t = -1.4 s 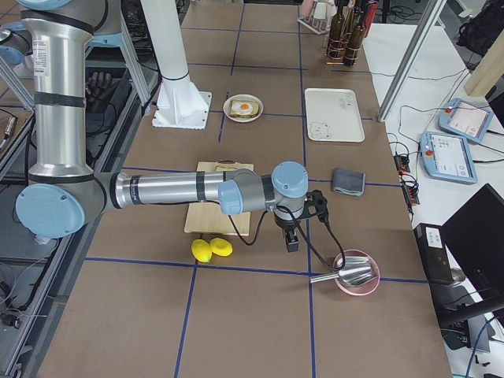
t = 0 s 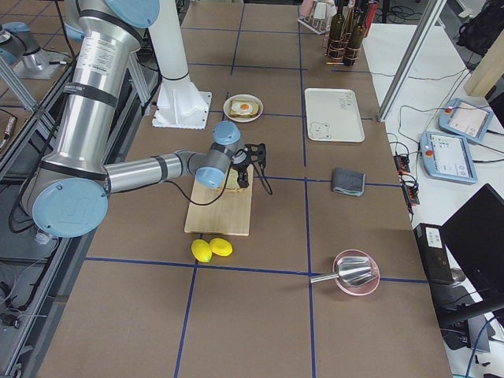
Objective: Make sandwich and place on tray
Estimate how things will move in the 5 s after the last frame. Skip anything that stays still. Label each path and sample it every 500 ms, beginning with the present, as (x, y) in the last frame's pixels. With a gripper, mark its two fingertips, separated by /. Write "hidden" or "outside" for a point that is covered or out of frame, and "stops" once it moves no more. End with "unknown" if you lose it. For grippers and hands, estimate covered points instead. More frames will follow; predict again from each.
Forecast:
plain bread slice: (229, 180) (229, 180) (229, 180) (229, 180) (229, 180) (229, 178) (233, 164) (240, 144) (249, 115) (246, 96) (246, 99)
robot's right gripper: (247, 167)/(247, 185) (239, 176)/(238, 189) (236, 182)/(235, 193) (234, 183)/(233, 193) (232, 186)/(231, 193) (232, 186)/(232, 188) (235, 176)/(235, 178) (244, 149)/(244, 150) (254, 118)/(254, 119) (249, 102)/(249, 103) (248, 106)/(248, 107)

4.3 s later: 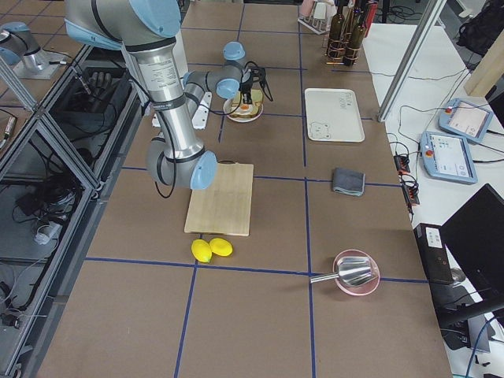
robot's left gripper: outside outside outside outside outside outside outside/(295, 0) (287, 29)/(283, 32) (270, 56)/(268, 60) (258, 79)/(258, 84) (255, 88)/(254, 93)
robot's right gripper: (250, 104)/(250, 105) (248, 105)/(248, 106) (248, 105)/(248, 108) (248, 96)/(248, 110) (264, 100)/(268, 114) (287, 136)/(298, 152) (279, 191)/(291, 212) (263, 212)/(273, 237) stops

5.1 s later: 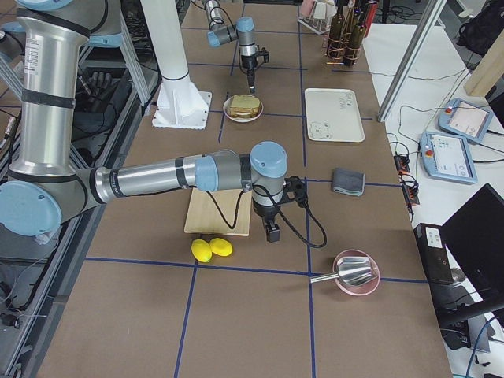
plain bread slice: (245, 102) (245, 102) (245, 102) (245, 102) (245, 102) (263, 92) (292, 84) (322, 84) (332, 94) (336, 101) (337, 104)
round white plate: (243, 109) (243, 109) (243, 109) (243, 108) (243, 108) (260, 98) (289, 90) (319, 90) (329, 100) (334, 106) (334, 110)
bread slice with fried egg: (244, 109) (244, 109) (244, 109) (244, 108) (243, 108) (261, 98) (290, 91) (320, 90) (330, 101) (334, 107) (335, 110)
robot's left gripper: (254, 89)/(254, 93) (248, 93)/(247, 97) (246, 96)/(246, 98) (246, 97)/(246, 98) (245, 96)/(245, 96) (259, 86)/(259, 86) (291, 75)/(291, 75) (317, 77)/(317, 77) (329, 88)/(329, 88) (331, 93)/(331, 94) (332, 96)/(332, 96)

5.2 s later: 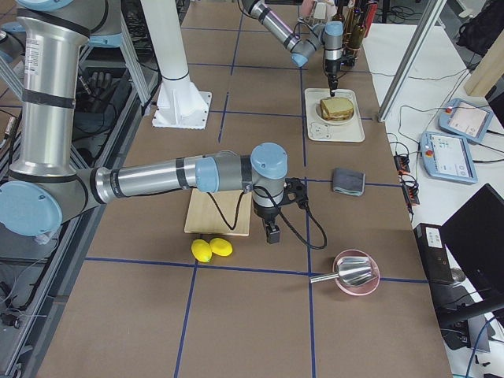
robot's left gripper: (333, 95)/(333, 97) (335, 86)/(337, 92) (327, 66)/(327, 72) (318, 35)/(314, 41) (307, 6)/(302, 12) outside outside stops
robot's right gripper: (262, 215)/(270, 240) (263, 215)/(271, 240) (264, 214)/(270, 239) (259, 222)/(262, 249) (249, 231)/(251, 259) (254, 228)/(256, 255) (255, 226)/(257, 254) stops

